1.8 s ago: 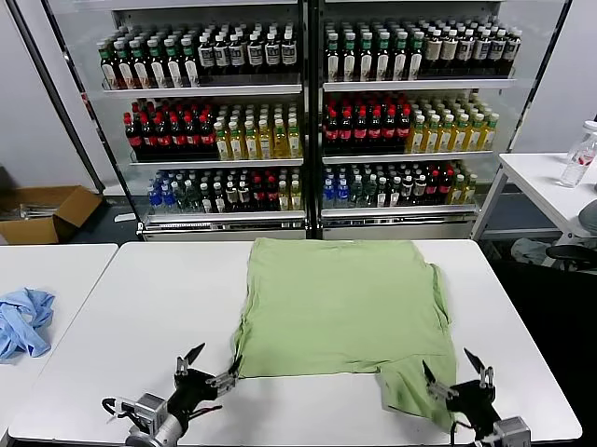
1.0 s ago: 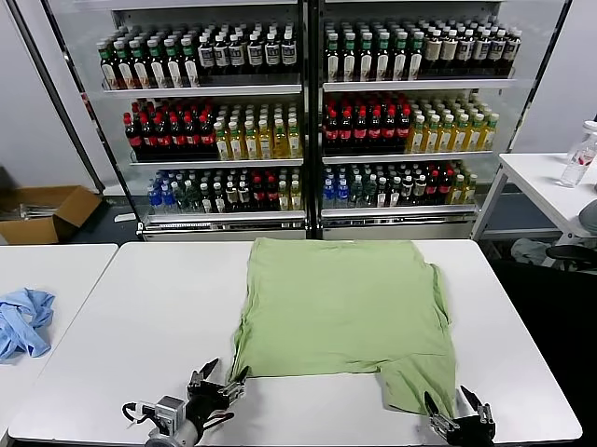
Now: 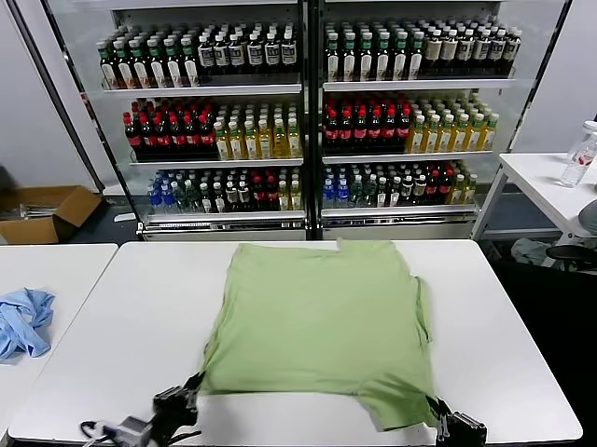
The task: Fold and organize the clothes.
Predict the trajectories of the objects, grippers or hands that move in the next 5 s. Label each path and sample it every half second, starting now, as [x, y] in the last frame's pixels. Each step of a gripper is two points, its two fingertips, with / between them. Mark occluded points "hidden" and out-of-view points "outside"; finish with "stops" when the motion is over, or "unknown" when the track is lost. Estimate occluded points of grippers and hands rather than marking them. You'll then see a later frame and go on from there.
light green shirt: [324, 326] [320, 318] [316, 310] [313, 304] [313, 304] [313, 304] [310, 315] [306, 329] [302, 342] [301, 346] [300, 347]
robot's left gripper: [190, 378]/[192, 379] [179, 346]/[181, 347] [196, 308]/[198, 309] [204, 300]/[212, 302] [190, 315]/[217, 321] [191, 331]/[212, 335] [206, 339]/[209, 340] [197, 352]/[199, 352] [177, 385]/[180, 386] [165, 344]/[189, 352] [176, 302]/[209, 311]
robot's right gripper: [428, 395]/[425, 395] [422, 339]/[419, 340] [409, 318]/[407, 319] [416, 319]/[404, 320] [433, 342]/[398, 347] [420, 351]/[398, 353] [408, 355]/[405, 356] [415, 371]/[412, 371] [414, 387]/[410, 388] [425, 346]/[397, 352] [396, 286]/[362, 291]

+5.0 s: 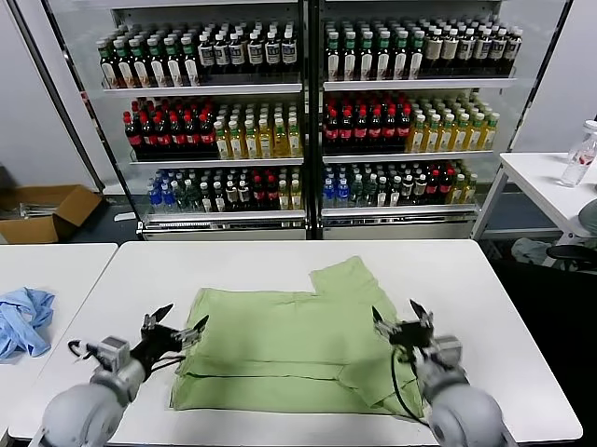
light green shirt: [300, 347] [300, 347] [300, 347] [300, 347] [300, 347] [300, 354] [298, 361] [298, 364] stops
robot's left gripper: [176, 302]/[209, 311] [184, 286]/[213, 291] [183, 284]/[212, 289] [194, 287]/[208, 290] [201, 287]/[203, 287] [196, 293]/[198, 293] [191, 314]/[192, 314] [190, 332]/[192, 332] [181, 341]/[188, 343] [164, 339]/[192, 344] [168, 357]/[200, 355]
robot's right gripper: [396, 286]/[362, 291] [378, 257]/[348, 261] [372, 255]/[343, 258] [362, 259]/[349, 260] [359, 257]/[357, 257] [378, 270]/[376, 270] [397, 308]/[395, 308] [405, 335]/[402, 335] [411, 346]/[404, 347] [424, 332]/[392, 339] [427, 327]/[385, 336]

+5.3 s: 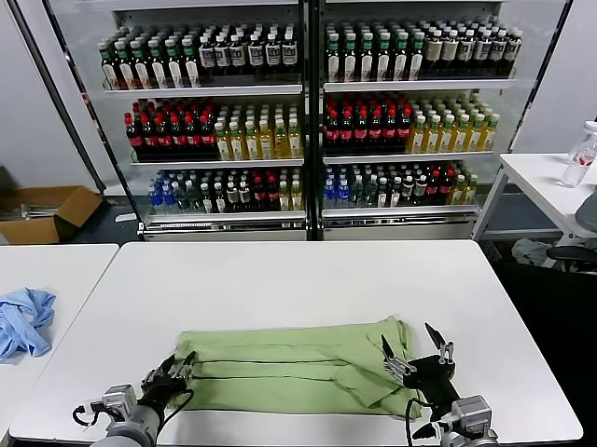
light green shirt: [298, 369] [294, 369] [275, 365] [257, 360] [251, 360] [252, 361] [253, 361] [250, 361] [199, 352] [133, 339] [198, 344]
robot's left gripper: [177, 361]/[196, 358] [181, 349]/[184, 349] [94, 321]/[97, 321] [213, 324]/[216, 324] [278, 323]/[282, 323] [236, 317]/[260, 315] [181, 344]/[215, 341] [199, 354]/[213, 352] [163, 335]/[166, 334] [91, 293]/[94, 293] [248, 321]/[250, 321]

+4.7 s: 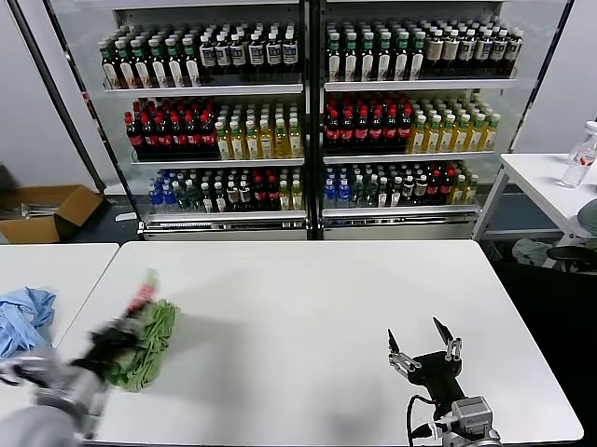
light green shirt: [136, 341] [239, 346] [276, 349] [276, 349] [276, 349] [274, 349] [319, 335] [338, 335] stops
robot's left gripper: [147, 304]/[150, 304] [272, 316]/[275, 315] [287, 300]/[301, 299] [217, 293]/[255, 297] [197, 296]/[237, 302] [200, 301]/[240, 308] [198, 288]/[239, 302] [212, 272]/[251, 293] [199, 270]/[239, 285] [192, 265]/[232, 278] [187, 264]/[227, 276]
robot's right gripper: [434, 321]/[390, 331] [434, 320]/[390, 330] [431, 314]/[389, 325] [386, 332]/[349, 340] [349, 344]/[320, 349] [326, 345]/[318, 347] [368, 322]/[366, 323] [404, 316]/[391, 318] [454, 287]/[416, 293] [470, 272]/[429, 279] [474, 265]/[433, 273]

